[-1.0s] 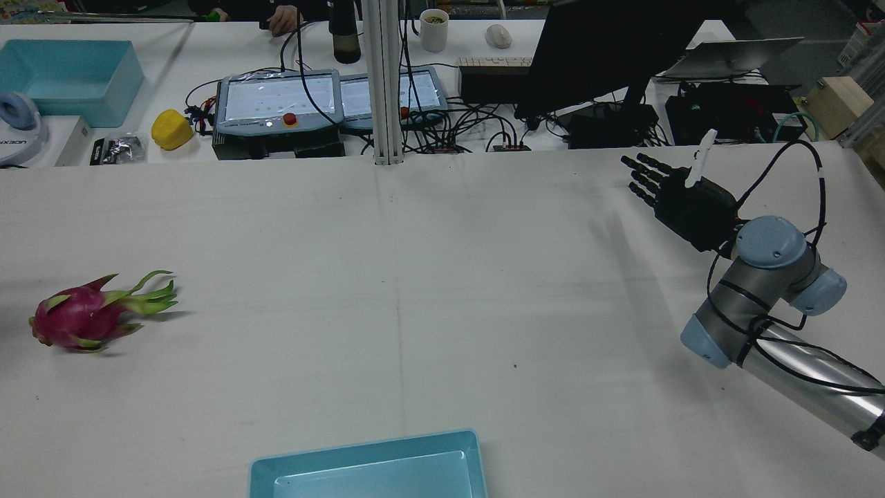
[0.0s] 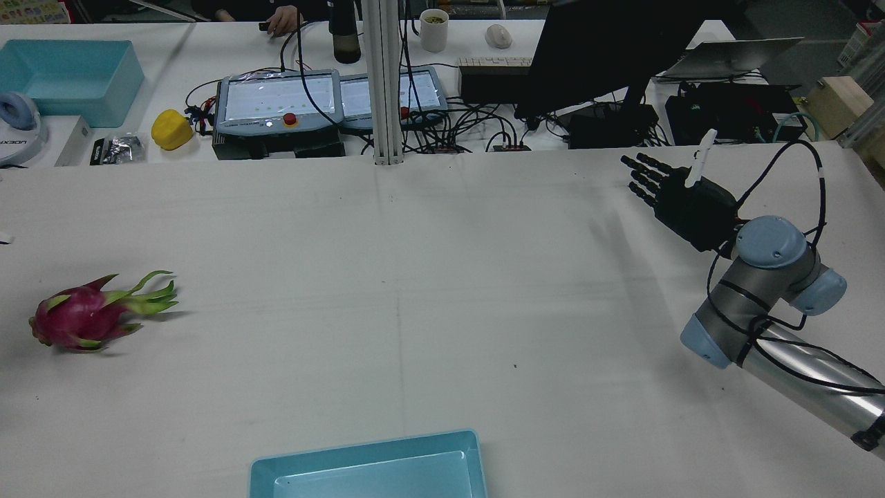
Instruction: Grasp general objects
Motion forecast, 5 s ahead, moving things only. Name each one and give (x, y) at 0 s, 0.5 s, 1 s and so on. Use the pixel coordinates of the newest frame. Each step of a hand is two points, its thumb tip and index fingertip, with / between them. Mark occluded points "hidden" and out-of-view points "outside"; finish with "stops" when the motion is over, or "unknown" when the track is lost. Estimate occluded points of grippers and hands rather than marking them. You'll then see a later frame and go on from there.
pink dragon fruit: (94, 314) (94, 314) (94, 314) (94, 314) (94, 314) (93, 314) (82, 314) (69, 318) (69, 318) (75, 328) (75, 332)
long reacher stick with green handle: (149, 6) hidden (114, 30) (132, 33) (117, 29) stops
left robot hand: (0, 315)/(11, 239) (1, 303)/(47, 221) (16, 330)/(73, 246) (67, 349)/(118, 270) (112, 349)/(164, 272) (135, 338)/(183, 265) (113, 343)/(165, 270) (85, 328)/(140, 255) (59, 318)/(121, 247) (71, 359)/(137, 276) (73, 363)/(143, 293)

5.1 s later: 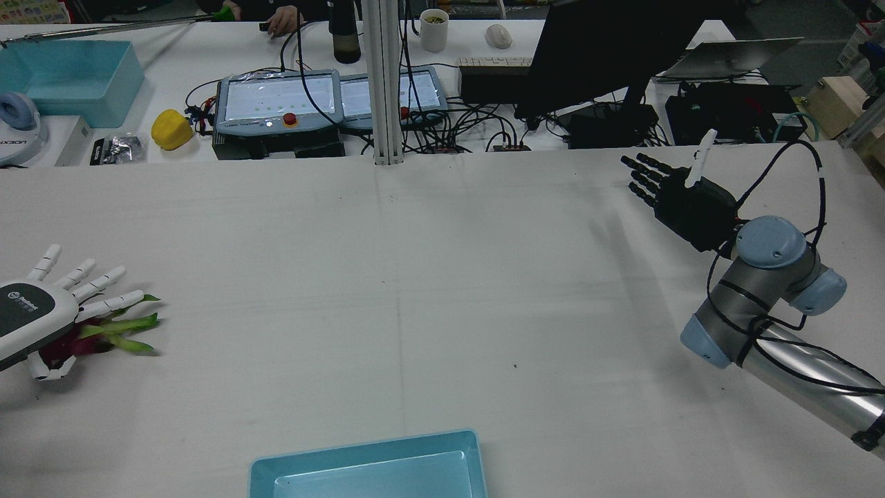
pink dragon fruit: (75, 332) (73, 332) (67, 335) (68, 329) (69, 323) (100, 333) (142, 349) (190, 375) (244, 411) (298, 447) (321, 468)
left robot hand: (72, 360)/(142, 295) (73, 357)/(141, 293) (35, 364)/(125, 307) (36, 362)/(123, 298) (38, 360)/(121, 289) (78, 369)/(149, 304) (132, 381)/(188, 329) (184, 407)/(233, 361) (236, 447)/(286, 400) (284, 486)/(337, 439) (268, 497)/(373, 467)

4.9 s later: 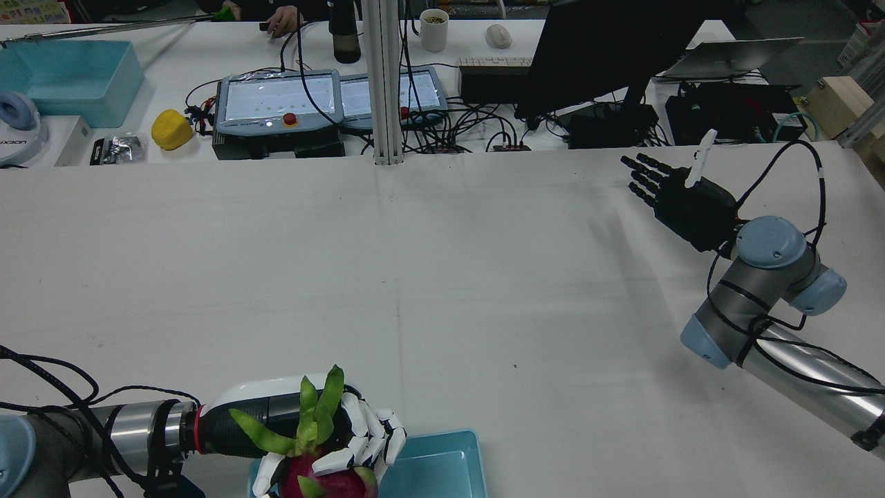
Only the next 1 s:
pink dragon fruit: (321, 465) (321, 478) (316, 495)
left robot hand: (268, 497)/(355, 463) (266, 497)/(429, 478) (274, 497)/(445, 414)

